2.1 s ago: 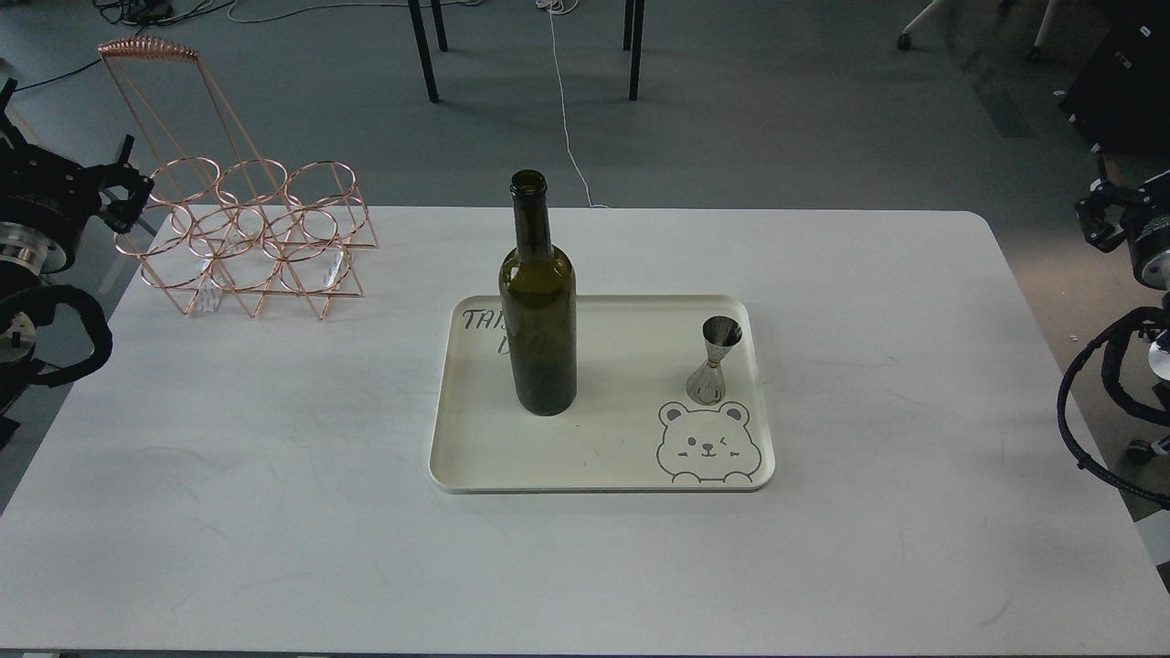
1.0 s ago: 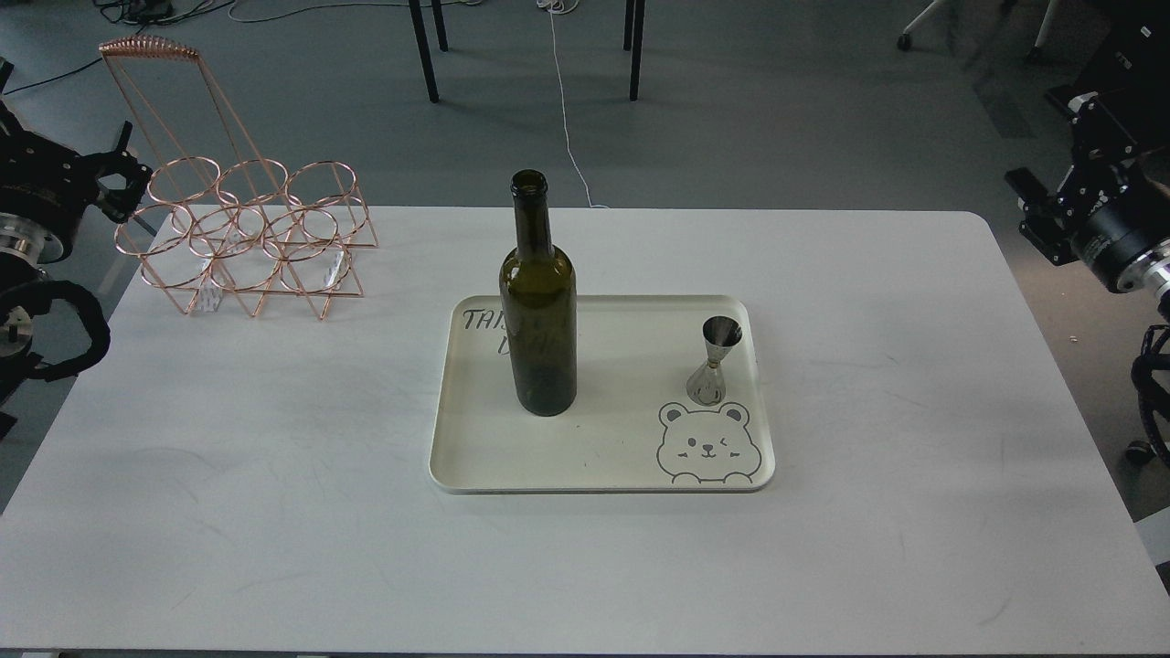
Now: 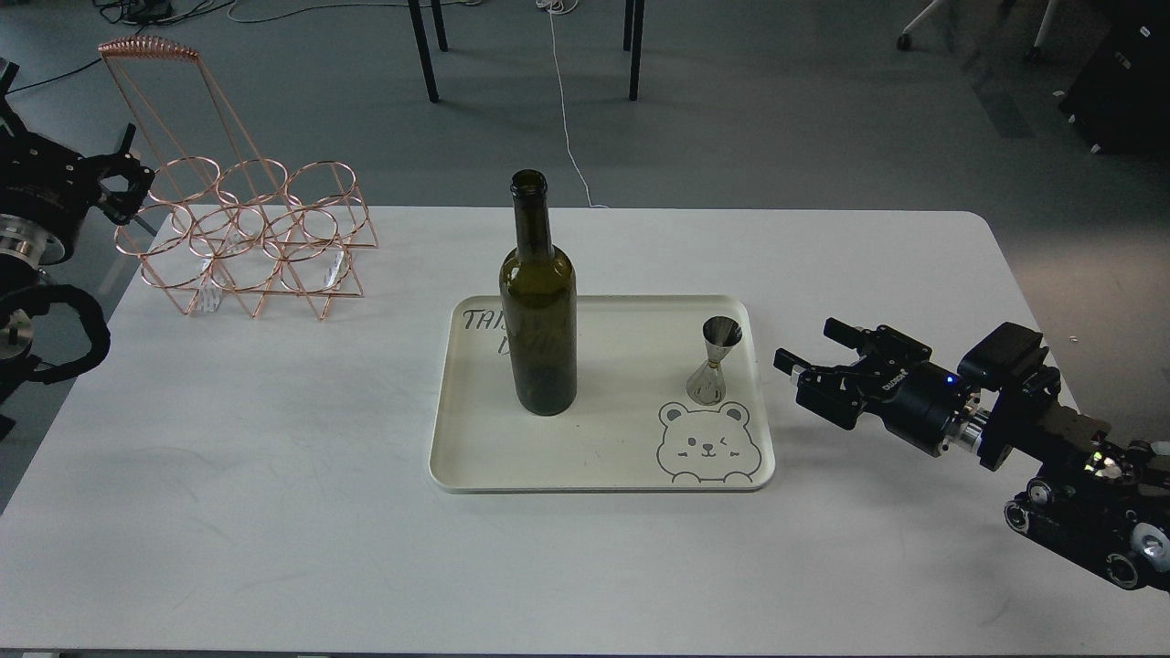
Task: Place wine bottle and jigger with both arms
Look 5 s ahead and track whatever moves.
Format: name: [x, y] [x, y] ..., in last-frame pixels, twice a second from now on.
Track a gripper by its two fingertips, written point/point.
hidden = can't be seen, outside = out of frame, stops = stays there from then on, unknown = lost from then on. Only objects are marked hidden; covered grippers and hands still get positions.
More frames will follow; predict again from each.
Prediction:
steel jigger: [713, 360] [713, 360] [711, 360] [711, 357] [754, 323] [894, 308] [954, 338] [943, 350] [931, 355] stops
robot's left gripper: [12, 74]/[119, 123] [7, 71]/[116, 121] outside/[110, 116] outside/[109, 116] outside/[97, 110] outside/[90, 108] outside/[94, 108] outside/[95, 105] outside/[93, 104] outside/[76, 92] outside/[111, 71]
robot's right gripper: [778, 357]/[823, 330] [733, 369]/[768, 340] [686, 362]/[717, 332] [684, 352]/[692, 344] [717, 308]/[722, 303] [888, 283]/[895, 280] [930, 320]/[938, 318] [914, 330]/[934, 325] [897, 352]/[935, 343] [972, 367]/[1033, 352] [1064, 110]/[1125, 125]

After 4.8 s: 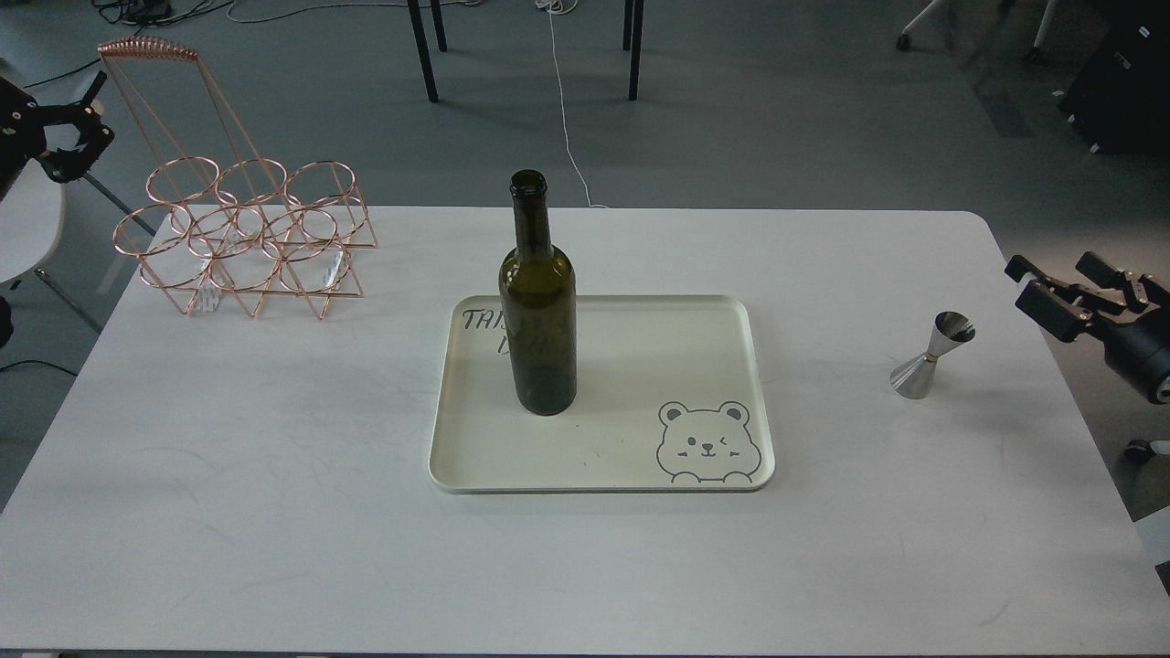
dark green wine bottle: [537, 311] [537, 311] [537, 311] [537, 310] [536, 308] [534, 304] [395, 187] [271, 107] [240, 110] [248, 130] [268, 163]
robot's left gripper: outside/[89, 64] [164, 14]/[199, 112] [432, 223]/[383, 205] [536, 267]/[484, 215] [560, 229]/[523, 198] [547, 203]/[537, 194] [404, 81]/[394, 75] outside outside [212, 15]/[199, 11] [219, 22]/[202, 17]
robot's right gripper: [1014, 259]/[1079, 257] [1062, 53]/[1099, 93] [1110, 20]/[1094, 93] [1118, 7]/[1094, 82] [1118, 9]/[1094, 85] [1118, 10]/[1094, 85] [1122, 5]/[1098, 81] stops

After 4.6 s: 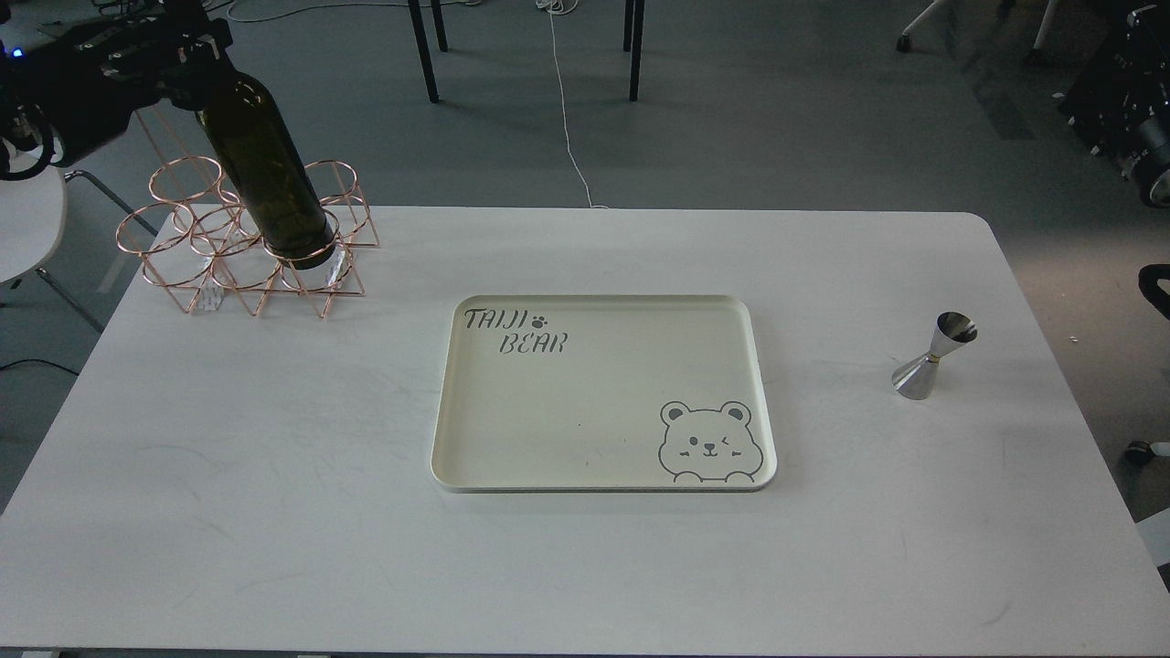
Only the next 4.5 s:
dark green wine bottle: [260, 148] [271, 168] [281, 189] [285, 194] [285, 196] [285, 199] stops
robot's left gripper: [216, 22]/[202, 18] [239, 39]/[220, 33] [275, 91]/[234, 80] [270, 83]/[207, 75] [254, 82]/[236, 79] [266, 88]/[221, 82] [281, 75]/[212, 68] outside outside/[81, 72] [32, 94]/[131, 148]
robot's right gripper: [1122, 4]/[1099, 80] [1122, 3]/[1099, 79] [1121, 3]/[1098, 79] [1121, 3]/[1098, 79] [1126, 0]/[1102, 76] [1124, 1]/[1101, 77] outside/[1104, 74] outside/[1093, 64] outside/[1157, 79] outside/[1130, 143]

